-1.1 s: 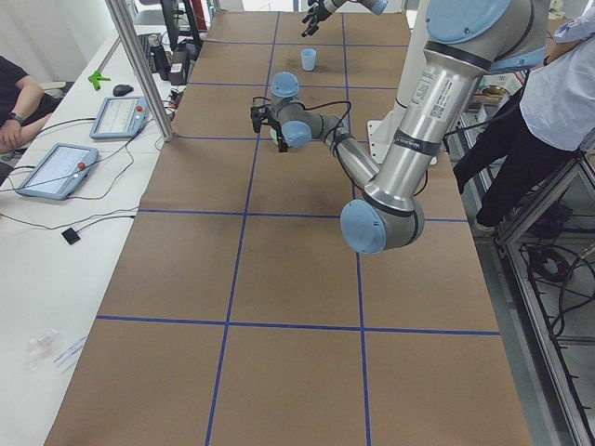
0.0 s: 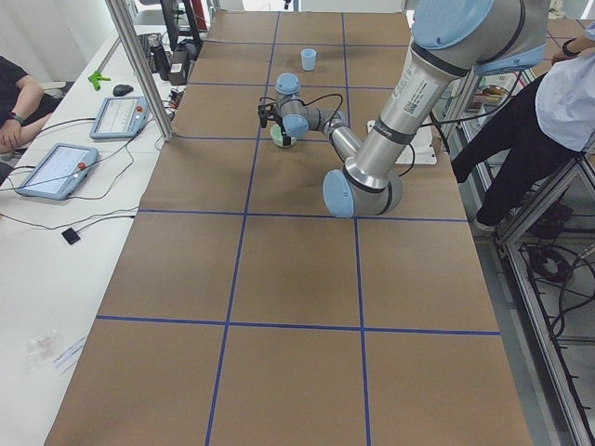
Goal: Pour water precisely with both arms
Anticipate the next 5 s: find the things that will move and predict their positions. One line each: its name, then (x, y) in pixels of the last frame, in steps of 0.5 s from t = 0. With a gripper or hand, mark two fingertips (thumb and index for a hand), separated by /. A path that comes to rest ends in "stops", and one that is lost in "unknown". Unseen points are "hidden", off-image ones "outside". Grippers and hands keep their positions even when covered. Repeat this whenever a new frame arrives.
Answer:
pale green bowl: (283, 137) (283, 137) (282, 135) (280, 133) (273, 154) (265, 184) (261, 213) (268, 244) (271, 258) (272, 263) (272, 263)
seated person's left hand: (9, 139)/(16, 146) (9, 139)/(16, 146) (9, 139)/(16, 146) (9, 139)/(16, 146) (16, 130)/(24, 133) (25, 117)/(35, 116) (30, 108)/(41, 104) (26, 109)/(37, 104) stops
seated person's right hand: (20, 139)/(13, 149) (20, 139)/(13, 149) (20, 139)/(13, 149) (20, 139)/(13, 149) (22, 135)/(15, 144) (25, 129)/(18, 138) stops
robot's left gripper: (285, 146)/(282, 128) (287, 149)/(284, 133) (287, 148)/(286, 140) (285, 142)/(285, 142) (270, 145)/(270, 144) (259, 180)/(259, 180) (259, 228)/(260, 227) (267, 259)/(267, 258) (270, 270)/(270, 269) (269, 276)/(269, 276) (264, 280)/(268, 261)

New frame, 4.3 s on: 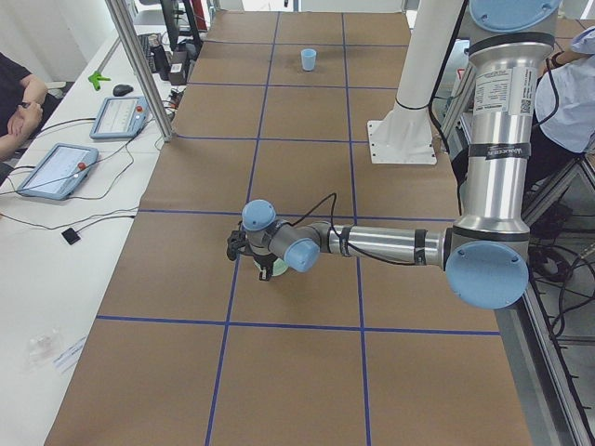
robot's left gripper: (270, 274)/(270, 273) (266, 282)/(269, 269) (257, 271)/(263, 246) (244, 266)/(254, 241) (224, 282)/(238, 254) (236, 317)/(248, 286) (240, 325)/(252, 293) (240, 326)/(252, 293) stops
robot's right gripper: (287, 8)/(287, 0) (286, 7)/(286, 0) (289, 8)/(289, 1) (293, 11)/(293, 3) (297, 11)/(298, 4) (300, 9)/(303, 3) stops

